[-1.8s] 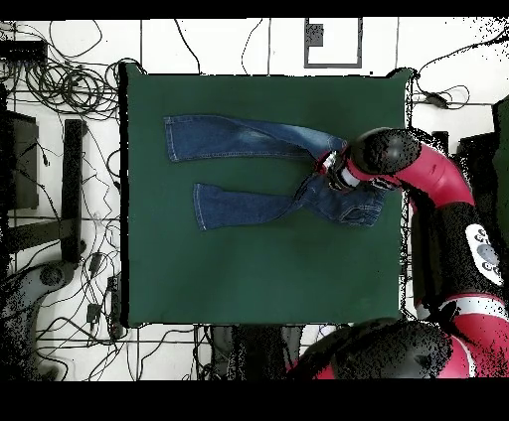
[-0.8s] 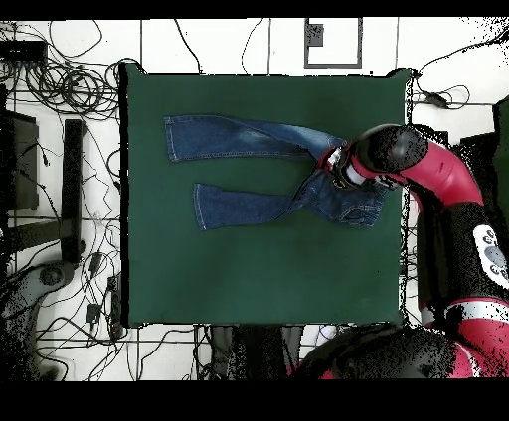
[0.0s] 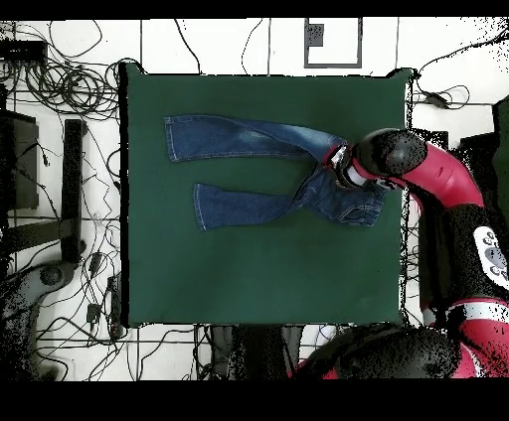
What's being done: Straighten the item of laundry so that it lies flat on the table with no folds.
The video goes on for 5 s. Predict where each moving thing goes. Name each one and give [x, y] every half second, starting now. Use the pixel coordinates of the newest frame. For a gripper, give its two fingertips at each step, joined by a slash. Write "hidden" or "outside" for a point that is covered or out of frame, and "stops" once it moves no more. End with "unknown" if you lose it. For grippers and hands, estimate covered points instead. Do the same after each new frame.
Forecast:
gripper: [327, 165]/[338, 176] [336, 164]/[346, 174] [335, 165]/[346, 175] [334, 165]/[344, 176] [337, 157]/[347, 167] [335, 152]/[346, 162] [335, 153]/[347, 163] [347, 142]/[359, 152] [361, 129]/[373, 140] [365, 118]/[378, 130] [362, 111]/[375, 122]

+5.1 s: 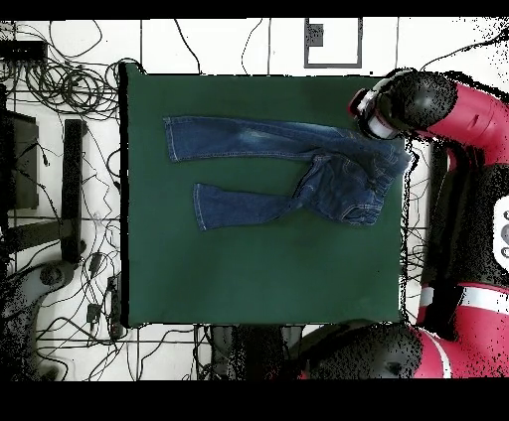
gripper: [362, 110]/[375, 122] [358, 132]/[370, 144] [350, 149]/[362, 161] [348, 154]/[360, 165] [343, 164]/[354, 174] [338, 167]/[350, 177] [341, 162]/[353, 171] [337, 158]/[348, 166] [338, 158]/[349, 167] [345, 154]/[357, 163] [356, 145]/[367, 155]

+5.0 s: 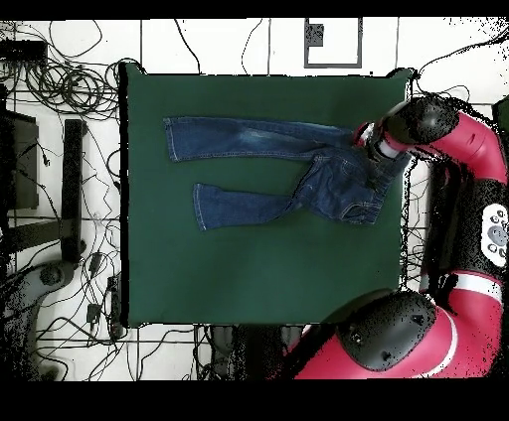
gripper: [356, 145]/[367, 155] [355, 140]/[367, 150] [354, 138]/[366, 147] [355, 131]/[367, 141] [355, 127]/[367, 136] [352, 122]/[364, 131] [355, 115]/[367, 124] [358, 108]/[371, 117] [360, 98]/[373, 108] stops

